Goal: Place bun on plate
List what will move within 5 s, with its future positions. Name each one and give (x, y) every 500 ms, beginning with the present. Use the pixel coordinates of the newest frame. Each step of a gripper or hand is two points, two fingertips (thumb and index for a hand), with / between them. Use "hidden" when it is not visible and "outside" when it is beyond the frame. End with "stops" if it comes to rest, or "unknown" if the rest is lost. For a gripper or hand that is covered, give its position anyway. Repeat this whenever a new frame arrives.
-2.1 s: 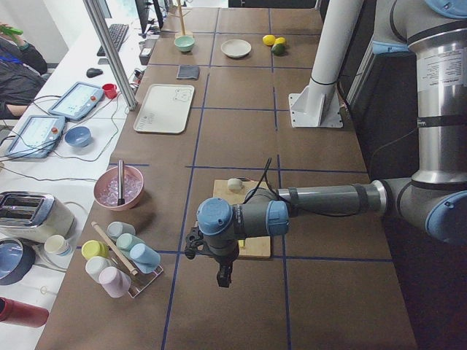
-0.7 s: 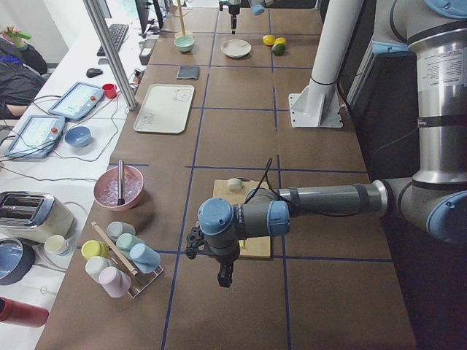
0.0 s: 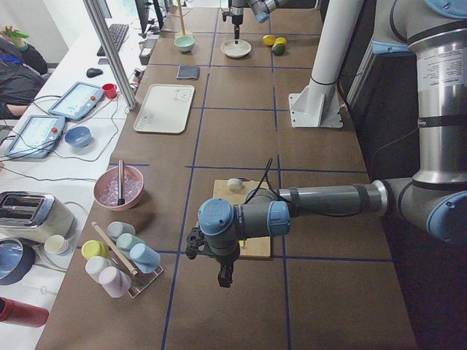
cream round plate: (236, 48) (232, 52) (228, 56) (224, 60) (227, 82) (231, 104) stops
person's hand: (9, 33)/(4, 31) (8, 33)/(4, 29) (8, 32)/(3, 28) (7, 32)/(2, 27) (7, 31)/(3, 26) (7, 31)/(3, 26) (7, 33)/(3, 28) (6, 35)/(2, 30) (6, 32)/(2, 27) (8, 30)/(3, 24) (9, 28)/(6, 21)
robot's left gripper: (229, 281)/(235, 254) (229, 281)/(234, 254) (229, 280)/(234, 253) (229, 280)/(234, 252) (228, 277)/(234, 250) (228, 272)/(234, 245) (229, 272)/(234, 246) (228, 272)/(234, 245) (223, 267)/(229, 241) (213, 262)/(222, 237) (206, 257)/(216, 233)
robot's right gripper: (236, 44)/(235, 39) (236, 43)/(235, 43) (230, 44)/(230, 44) (221, 52)/(221, 52) (225, 79)/(225, 78) (233, 93)/(233, 93) (233, 95)/(233, 93) (219, 79)/(221, 72) (213, 53)/(212, 45) (215, 25)/(213, 19) (233, 11)/(230, 5)

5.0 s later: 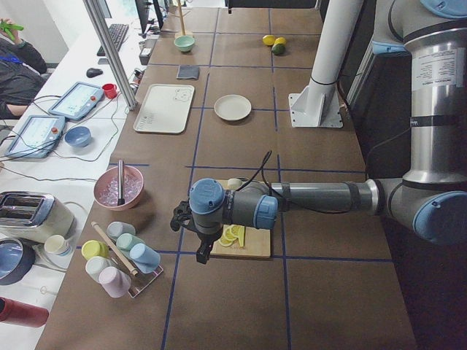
white bun: (234, 184) (234, 184) (234, 184) (234, 184) (234, 182) (232, 176) (231, 170) (232, 154) (236, 118) (236, 106) (233, 105)
person's hand: (9, 28)/(6, 21) (9, 28)/(5, 21) (9, 27)/(4, 20) (8, 31)/(3, 25) (8, 35)/(2, 30) (6, 33)/(2, 28) (5, 32)/(1, 26) (5, 31)/(1, 24) (7, 28)/(3, 22) (8, 30)/(2, 24) (7, 32)/(2, 26)
robot's left gripper: (206, 258)/(216, 233) (203, 241)/(215, 218) (211, 215)/(218, 194) (225, 196)/(229, 178) (233, 193)/(237, 177) (236, 191)/(239, 180) (236, 181)/(236, 177) (229, 147)/(230, 143) (240, 114)/(240, 112) (238, 104)/(237, 102) (235, 109)/(235, 105)
robot's right gripper: (232, 11)/(229, 5) (244, 6)/outside stops

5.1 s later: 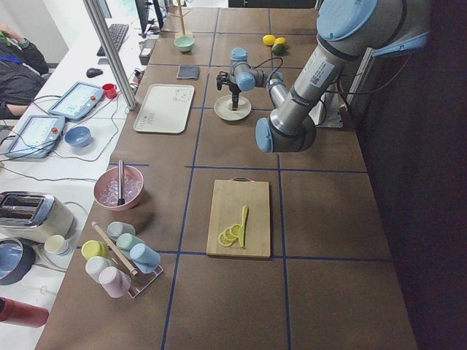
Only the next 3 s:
robot's left gripper: (234, 110)/(235, 103) (233, 104)/(233, 92) (224, 121)/(229, 107) (201, 161)/(212, 145) (191, 224)/(203, 203) (204, 260)/(211, 233) (209, 271)/(215, 243)

